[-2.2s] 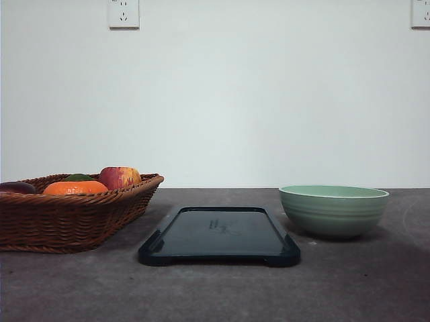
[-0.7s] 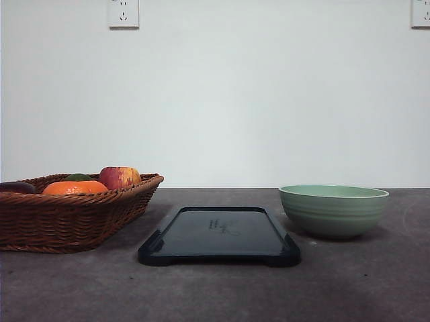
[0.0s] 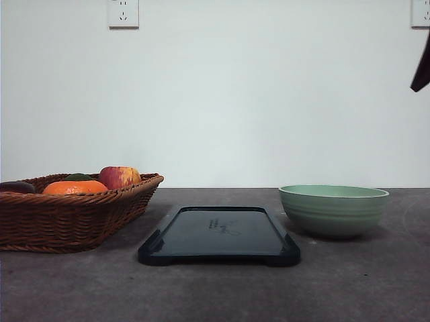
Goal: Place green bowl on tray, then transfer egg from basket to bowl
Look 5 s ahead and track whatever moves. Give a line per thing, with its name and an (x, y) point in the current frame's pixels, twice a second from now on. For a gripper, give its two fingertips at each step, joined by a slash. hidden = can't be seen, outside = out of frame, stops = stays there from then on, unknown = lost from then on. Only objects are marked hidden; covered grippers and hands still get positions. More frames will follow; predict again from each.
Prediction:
green bowl: (334, 211) (334, 211) (334, 211) (334, 212) (334, 212) (320, 181) (255, 177) (218, 182) (219, 199) (217, 205) (217, 205)
robot's right gripper: (405, 90)/outside (403, 104)/outside (363, 142)/(394, 151) (356, 186)/(380, 192) (370, 203)/(370, 203) (361, 160)/(361, 160) (282, 133)/(282, 133) (252, 171)/(252, 171) (253, 193)/(254, 194) (248, 175)/(266, 179) (285, 120)/(303, 124)

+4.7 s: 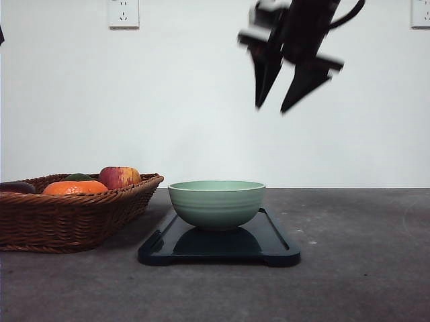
brown egg: hidden hidden hidden hidden hidden hidden hidden hidden hidden (76, 166) (121, 104)
robot's left gripper: outside outside outside/(20, 59) (57, 71)/(81, 62) (70, 152)/(101, 148) (69, 196)/(100, 195) (67, 207)/(97, 207) (73, 207)/(89, 207) (74, 208)/(84, 208) (77, 172)/(87, 171) (106, 89)/(115, 87)
robot's right gripper: (257, 114)/(273, 118) (327, 115)/(346, 118) (403, 85)/(426, 86) (399, 81)/(422, 83) stops

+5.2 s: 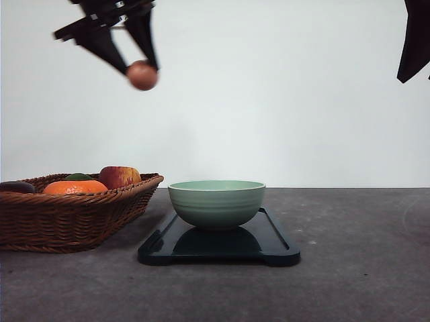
brown egg: (142, 75) (198, 83) (214, 165) (218, 199) hidden hidden hidden hidden hidden hidden hidden
robot's left gripper: (148, 74)/(157, 70) (201, 87)/(210, 83) (217, 168)/(226, 166) (221, 204)/(230, 202) (219, 209)/(228, 208) (208, 213)/(232, 210) (214, 137)/(237, 130) (174, 70)/(198, 59) (68, 102)/(96, 94) (49, 84)/(77, 76) (63, 80)/(63, 80)
robot's right gripper: (399, 82)/(422, 83) (399, 82)/(423, 83) (401, 84)/(425, 85) (403, 85)/(427, 87) (404, 86)/(427, 87) (406, 87)/(429, 88) (407, 88)/outside (407, 88)/outside (402, 86)/(425, 88) (403, 90)/(425, 93) (411, 89)/(412, 89)

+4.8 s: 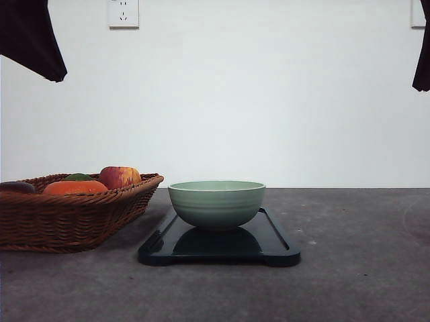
robot's left gripper: (63, 80)/(63, 80) (63, 80)/(63, 80) (11, 57)/(11, 57) outside outside stops
robot's right gripper: (413, 91)/(413, 91) (407, 85)/(407, 85) (407, 85)/(407, 85) (407, 85)/(407, 85) (407, 85)/(407, 85) (407, 84)/(407, 84) outside outside outside stops

